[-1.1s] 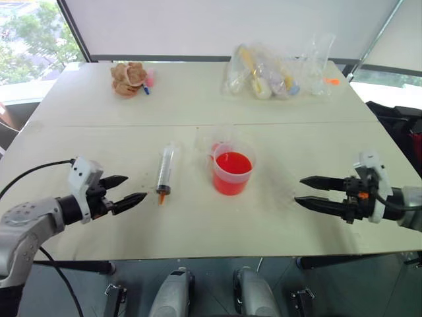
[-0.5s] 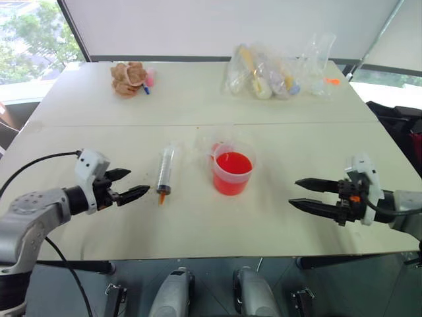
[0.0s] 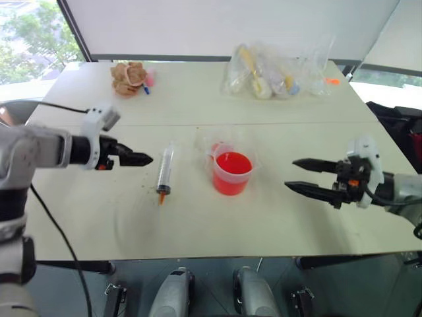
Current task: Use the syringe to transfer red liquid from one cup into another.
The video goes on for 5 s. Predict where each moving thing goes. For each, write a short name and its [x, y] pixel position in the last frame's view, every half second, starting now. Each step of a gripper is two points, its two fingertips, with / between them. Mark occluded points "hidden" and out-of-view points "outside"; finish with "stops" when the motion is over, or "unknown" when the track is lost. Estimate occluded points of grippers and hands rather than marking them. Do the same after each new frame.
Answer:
clear syringe with orange tip: [166, 171] [163, 172] [169, 141] [179, 89] [216, 73] [233, 108] [245, 133] [246, 135] [247, 131] [247, 130] [247, 104]
left gripper: [154, 160]/[134, 152] [172, 163]/[154, 151] [182, 133]/[166, 125] [193, 77]/[179, 74] [232, 59]/[216, 52] [249, 102]/[234, 90] [261, 132]/[246, 118] [262, 136]/[247, 121] [262, 133]/[247, 119] [261, 133]/[247, 118] [263, 103]/[246, 90]
right gripper: [284, 183]/[292, 162] [260, 173]/[268, 143] [261, 163]/[270, 132] [276, 141]/[289, 114] [280, 106]/[299, 79] [269, 101]/[288, 73] [260, 99]/[276, 75] [256, 100]/[258, 94] [258, 91]/[260, 86] [268, 101]/[276, 89] [289, 111]/[306, 92]

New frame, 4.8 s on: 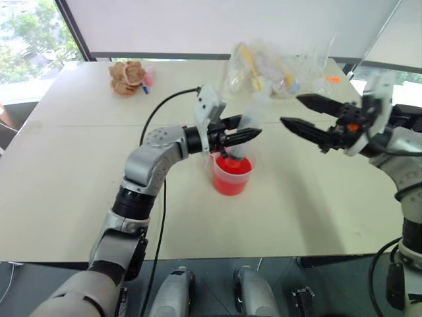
clear syringe with orange tip: [247, 129] [246, 68] [243, 73] [241, 85] [238, 97] [235, 97] [235, 98] [235, 99] [237, 98] [224, 66] [176, 101]
left gripper: [262, 131]/[247, 116] [264, 61]/[245, 50] [257, 71]/[242, 61] [255, 84]/[240, 73] [253, 98]/[238, 86] [248, 99]/[234, 86] [249, 99]/[234, 87] [249, 96]/[235, 83] [251, 95]/[236, 83] [239, 53]/[223, 44] [190, 89]/[175, 81]
right gripper: [280, 119]/[296, 97] [304, 100]/[321, 85] [301, 76]/[325, 57] [279, 65]/[300, 43] [256, 54]/[274, 28] [249, 56]/[258, 39] [249, 56]/[252, 50] [247, 63]/[250, 57] [249, 62]/[251, 56] [294, 77]/[306, 66] [271, 147]/[277, 126]

